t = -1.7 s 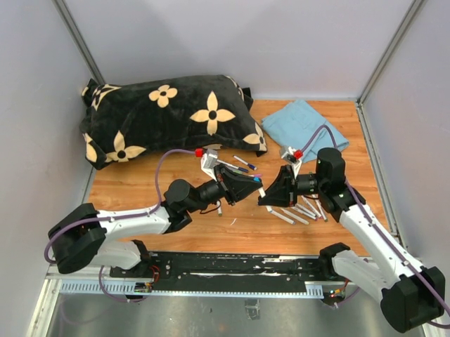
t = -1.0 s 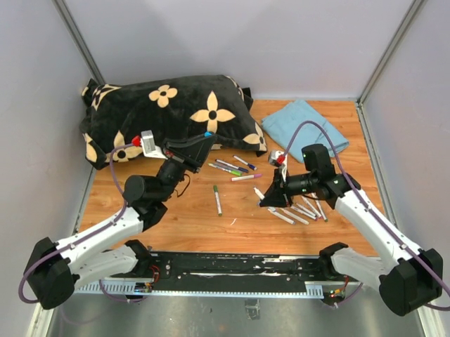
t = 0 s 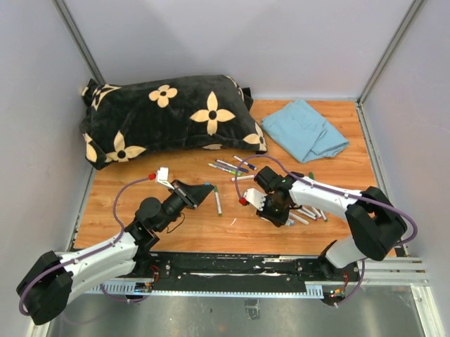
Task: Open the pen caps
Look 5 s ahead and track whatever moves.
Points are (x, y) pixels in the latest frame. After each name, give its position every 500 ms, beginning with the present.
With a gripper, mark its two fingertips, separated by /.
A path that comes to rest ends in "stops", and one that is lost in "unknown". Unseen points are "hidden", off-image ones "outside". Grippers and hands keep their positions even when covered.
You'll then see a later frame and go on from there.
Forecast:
light blue pen cap: (207, 184) (207, 189) (207, 192) hidden hidden hidden hidden hidden hidden (249, 206) (249, 206)
robot's left gripper: (212, 185)/(212, 185) (210, 191)/(211, 191) (212, 194)/(212, 194) (218, 202)/(218, 202) (225, 204)/(226, 204) (240, 197)/(241, 197) (249, 204)/(250, 204) (246, 206)/(251, 205) (243, 203)/(253, 202) (224, 201)/(239, 200) (202, 195)/(222, 197)
robot's right gripper: (277, 225)/(278, 222) (277, 225)/(278, 220) (276, 225)/(278, 218) (276, 224)/(278, 214) (279, 214)/(283, 202) (283, 207)/(289, 195) (285, 203)/(291, 191) (285, 203)/(291, 190) (285, 203)/(292, 189) stops

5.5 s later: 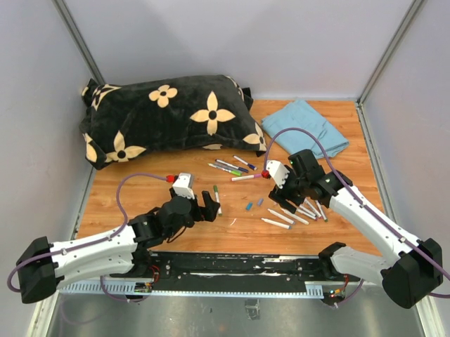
robot's left gripper: (197, 200)/(219, 203) (198, 200)/(221, 204) (199, 202)/(221, 206) (199, 202)/(222, 206) (199, 203)/(222, 206) (201, 203)/(224, 206) (201, 206)/(223, 207) (205, 200)/(222, 199) (212, 198)/(220, 198) stops

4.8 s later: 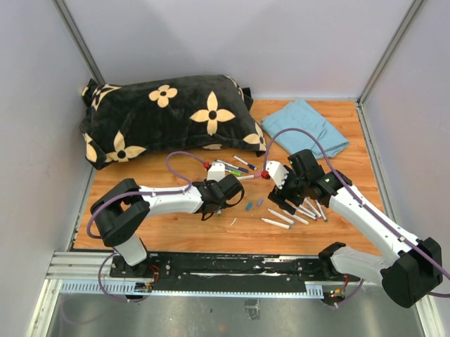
robot's left gripper: (213, 200)/(219, 200) (215, 200)/(220, 200) (217, 200)/(219, 200) (215, 203)/(218, 203) (215, 204)/(218, 204) (215, 203)/(218, 203) (215, 203)/(218, 203) (217, 200)/(220, 200) (219, 201)/(219, 201) (216, 206)/(216, 206) (219, 207)/(219, 207)
robot's right gripper: (281, 207)/(289, 189) (281, 207)/(289, 189) (279, 208)/(287, 190) (275, 211)/(281, 193) (269, 212)/(275, 194) (266, 212)/(271, 194) (264, 212)/(269, 194) (263, 212)/(268, 195) (260, 213)/(264, 196) (241, 205)/(247, 193) (233, 200)/(240, 193)

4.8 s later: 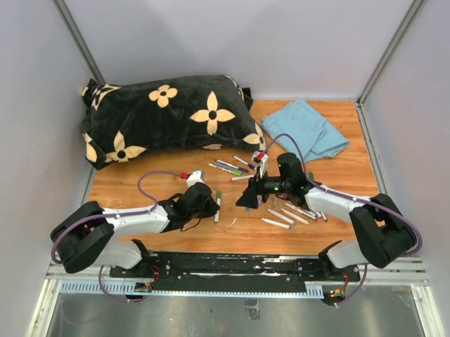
green pen cap: (219, 194) (223, 196) (224, 197) (225, 197) (226, 195) (224, 192) (222, 188) (222, 187) (219, 185) (224, 175) (240, 164)
white marker with green end: (217, 209) (222, 211) (223, 212) (224, 212) (225, 211) (225, 207) (224, 202) (224, 201) (224, 200) (230, 191) (247, 180)
robot's left gripper: (217, 206)/(218, 206) (222, 208)/(222, 208) (224, 209)/(224, 209) (225, 209)/(225, 208) (225, 209)/(225, 208) (225, 205)/(225, 205) (223, 199)/(223, 199) (224, 199)/(224, 198) (220, 199)/(224, 195) (209, 189)/(219, 191) (207, 183)/(216, 193)
robot's right gripper: (236, 203)/(242, 194) (229, 201)/(236, 195) (227, 205)/(234, 200) (226, 204)/(232, 199) (224, 207)/(231, 202) (223, 207)/(230, 204) (220, 212)/(224, 209) (221, 212)/(224, 211) (223, 210)/(224, 210) (228, 200)/(229, 199) (249, 192)/(249, 192)

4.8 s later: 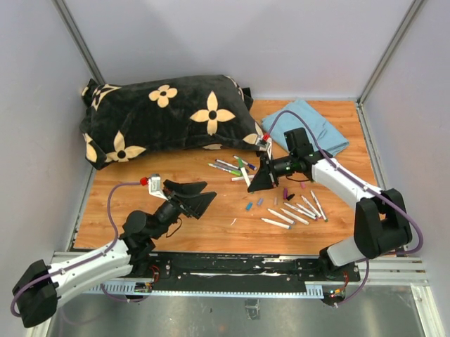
green pen cap: (240, 163) (240, 168) (240, 168) (236, 171) (235, 172) hidden hidden hidden (189, 140) (187, 165) (196, 187)
white marker with green end: (247, 179) (247, 183) (247, 183) (244, 187) (243, 188) (243, 190) (246, 194) (245, 198) (243, 205) (255, 226) (264, 229)
robot's left gripper: (207, 183)/(215, 191) (208, 179)/(215, 189) (216, 178)/(220, 187) (229, 170)/(233, 176) (237, 172)/(238, 174) (238, 173)/(238, 174) (241, 178)/(242, 178) (232, 171)/(233, 172) (191, 136)/(192, 136) (193, 171)/(194, 171) (197, 184)/(197, 184)
robot's right gripper: (247, 189)/(248, 188) (249, 194)/(249, 194) (249, 194)/(248, 193) (246, 198)/(246, 197) (245, 201)/(245, 200) (246, 203)/(244, 197) (240, 201)/(240, 196) (235, 193)/(235, 191) (237, 206)/(237, 205) (255, 230)/(255, 227) (263, 233)/(264, 231)

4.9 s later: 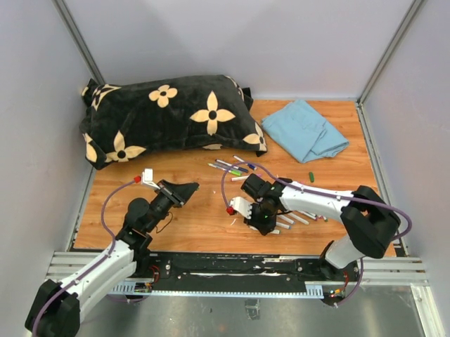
green pen cap: (196, 187) hidden hidden (210, 204) hidden hidden hidden hidden hidden hidden hidden
robot's left gripper: (196, 184)/(197, 183) (199, 186)/(200, 186) (201, 189)/(201, 188) (209, 199)/(210, 198) (220, 209)/(221, 209) (229, 205)/(231, 204) (227, 208)/(229, 208) (226, 210)/(228, 209) (225, 209)/(228, 209) stops
robot's right gripper: (263, 233)/(263, 231) (261, 231)/(262, 226) (261, 232)/(262, 225) (258, 231)/(259, 220) (262, 221)/(264, 208) (269, 212)/(272, 197) stops

